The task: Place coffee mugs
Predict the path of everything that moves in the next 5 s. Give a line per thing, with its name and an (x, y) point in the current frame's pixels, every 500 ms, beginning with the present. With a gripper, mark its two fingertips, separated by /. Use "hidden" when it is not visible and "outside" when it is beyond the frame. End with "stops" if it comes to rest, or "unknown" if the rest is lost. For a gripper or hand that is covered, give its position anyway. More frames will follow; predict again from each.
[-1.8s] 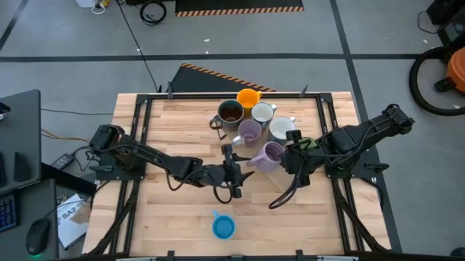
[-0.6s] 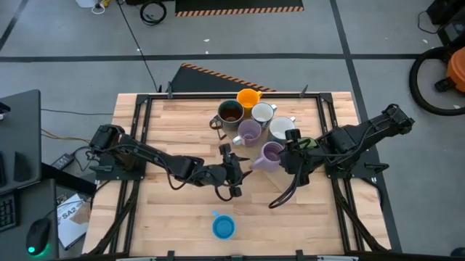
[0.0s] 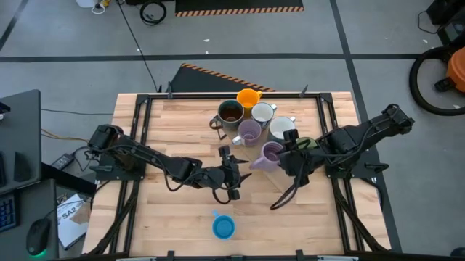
light blue mug: (223, 226) (223, 226) (223, 226) (223, 226) (223, 226) (223, 226) (223, 226) (225, 224) (227, 221) (231, 216) (237, 210)
robot's left gripper: (249, 162)/(251, 174) (248, 161)/(251, 173) (249, 162)/(251, 173) (239, 178)/(240, 191) (221, 223)/(218, 235) (216, 230)/(212, 242) (219, 231)/(211, 239) (219, 223)/(210, 225) (220, 226)/(217, 228) (229, 226)/(228, 228) (241, 215)/(241, 217)
robot's right gripper: (278, 165)/(276, 154) (280, 161)/(276, 150) (276, 158)/(273, 147) (279, 157)/(277, 146) (287, 168)/(286, 156) (279, 194)/(277, 182) (278, 207)/(275, 194) (279, 214)/(276, 202) (278, 217)/(275, 205) stops

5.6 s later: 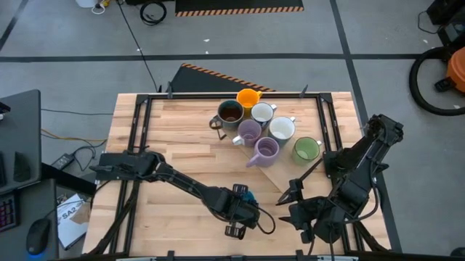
light blue mug: (245, 202) (245, 202) (246, 202) (246, 202) (246, 202) (246, 202) (246, 202) (250, 202) (252, 202) (253, 202) (256, 204)
robot's left gripper: (243, 211)/(243, 213) (247, 209)/(246, 215) (249, 206)/(247, 216) (234, 215)/(233, 221) (223, 205)/(224, 211) (227, 200)/(231, 213) (233, 202)/(237, 213) (240, 207)/(241, 211) (241, 207)/(242, 210) stops
robot's right gripper: (279, 218)/(277, 205) (280, 218)/(277, 205) (280, 218)/(277, 205) (280, 220)/(278, 206) (281, 220)/(278, 207) (281, 220)/(278, 207) (280, 220)/(278, 207) (270, 221)/(267, 209) (259, 224)/(255, 212) (262, 213)/(259, 206) (262, 212)/(262, 210)

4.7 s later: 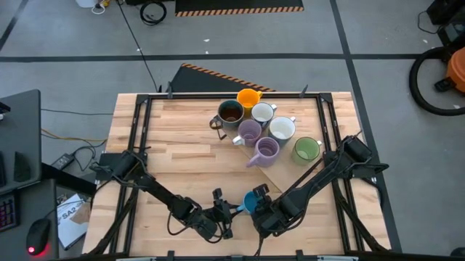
light blue mug: (254, 202) (258, 204) (266, 199) (274, 192) (279, 183) (282, 177) (282, 175) stops
robot's left gripper: (242, 207)/(242, 210) (246, 208)/(247, 212) (254, 203)/(254, 207) (263, 196)/(264, 200) (267, 185)/(267, 189) (269, 180)/(270, 184) (271, 180)/(271, 184) (271, 181)/(271, 187) (271, 181)/(271, 192) (271, 183)/(271, 194) (271, 179)/(272, 189)
robot's right gripper: (261, 211)/(260, 207) (264, 212)/(263, 211) (272, 205)/(271, 203) (279, 201)/(278, 199) (283, 189)/(282, 187) (287, 183)/(286, 180) (289, 182)/(288, 180) (291, 182)/(290, 180) (293, 180)/(292, 178) (293, 179)/(290, 171) (293, 179)/(291, 171)

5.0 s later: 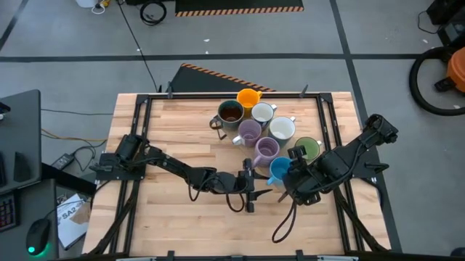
robot's left gripper: (271, 179)/(272, 189) (270, 179)/(272, 190) (268, 178)/(269, 189) (261, 183)/(260, 191) (253, 178)/(252, 182) (231, 172)/(231, 174) (201, 158)/(201, 160) (186, 153)/(186, 155) (182, 153)/(182, 155) (181, 159)/(181, 161) (178, 167)/(178, 169)
robot's right gripper: (293, 179)/(291, 171) (298, 177)/(295, 169) (303, 167)/(302, 158) (309, 174)/(307, 165) (322, 173)/(317, 164) (331, 183)/(324, 175) (337, 186)/(329, 178) (341, 190)/(333, 183) (345, 201)/(336, 195) (338, 202)/(330, 196) (338, 202)/(330, 196)

